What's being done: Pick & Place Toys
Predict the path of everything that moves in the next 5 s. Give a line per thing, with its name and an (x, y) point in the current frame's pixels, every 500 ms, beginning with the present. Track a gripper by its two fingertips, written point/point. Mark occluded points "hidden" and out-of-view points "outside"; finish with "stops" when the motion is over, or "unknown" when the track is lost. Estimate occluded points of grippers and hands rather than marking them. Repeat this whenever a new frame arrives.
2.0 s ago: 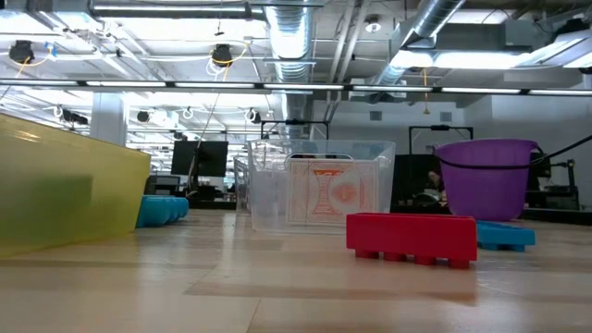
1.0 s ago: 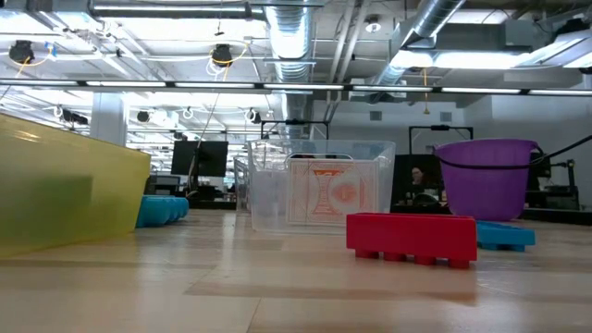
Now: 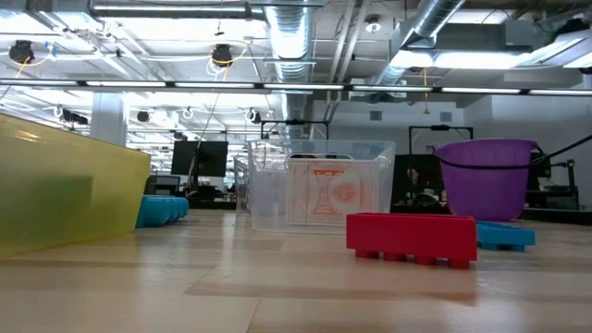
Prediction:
flat blue toy brick: (497, 235) (497, 235) (497, 235) (497, 235) (497, 235) (500, 235) (500, 235) (501, 235) (504, 235) (509, 235) (512, 235)
robot's right gripper: outside (389, 29)/(413, 66) (431, 138)/(470, 159) (457, 196)/(503, 200) (441, 215)/(487, 218) (463, 215)/(508, 217) (456, 212)/(502, 215) (469, 237)/(515, 238) (485, 245)/(532, 244) (502, 248)/(544, 242) (509, 250)/(530, 248)

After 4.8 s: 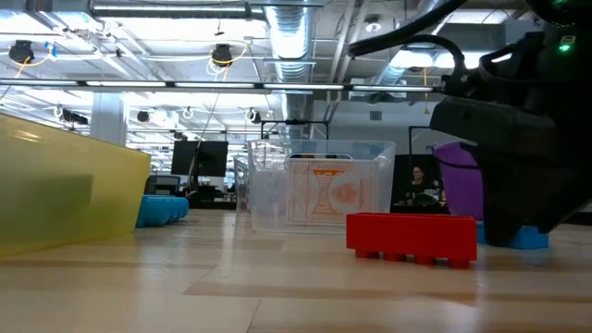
flat blue toy brick: (509, 235) (516, 236) (516, 99) hidden hidden hidden hidden hidden hidden hidden hidden
robot's right gripper: (503, 250)/(537, 245) (528, 251)/(548, 248) (583, 114)/outside outside outside outside outside outside outside outside outside

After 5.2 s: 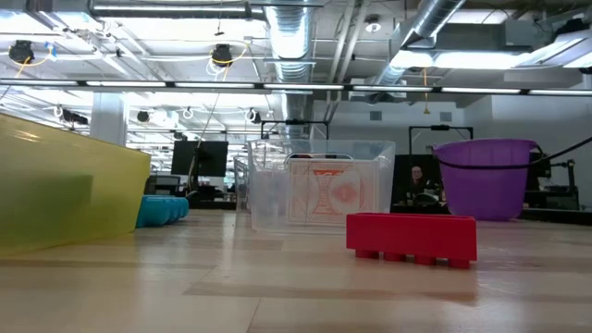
robot's left gripper: outside outside outside outside outside outside outside outside outside (231, 44)/(256, 14) (181, 145)/(207, 130)

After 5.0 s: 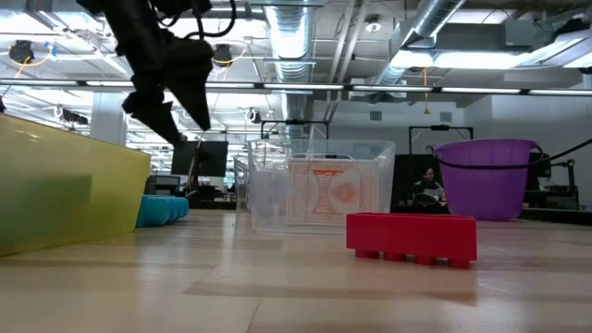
tall blue toy brick: (157, 211) (157, 211) (157, 211) (157, 211) (157, 211) (153, 211) (165, 203) (168, 207) stops
robot's left gripper: (181, 145)/(207, 130) (199, 170)/(197, 174) (189, 189)/(187, 194) (186, 192)/(182, 195) (183, 194)/(178, 196) (176, 214)/(169, 219) (176, 206)/(174, 208) (217, 143)/(217, 143) (199, 172)/(191, 167) (186, 187)/(181, 191) (173, 198)/(174, 201)

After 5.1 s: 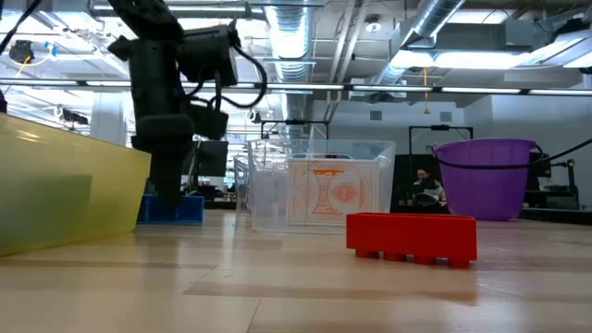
tall blue toy brick: (169, 209) (171, 206) (136, 143) (101, 80) (67, 17) (40, 59) (32, 89) hidden hidden hidden hidden
robot's left gripper: (171, 206)/(173, 209) (174, 216)/(176, 220) (220, 160)/(223, 153) (201, 72)/(191, 37) (126, 50)/outside (66, 101)/outside (57, 134)/outside (57, 143)/outside (54, 147)/outside (86, 80)/(3, 20) outside

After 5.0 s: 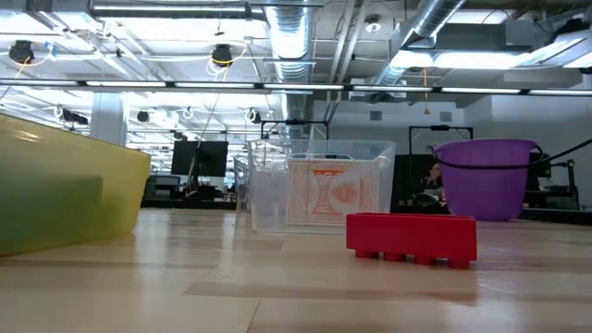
robot's right gripper: outside outside outside/(449, 2) outside/(444, 42) (385, 64)/(396, 95) (418, 94)/(419, 114) (397, 123)/(410, 141) (400, 134)/(413, 153) (427, 188)/(433, 199) (412, 259)/(423, 251) (417, 265)/(425, 256)

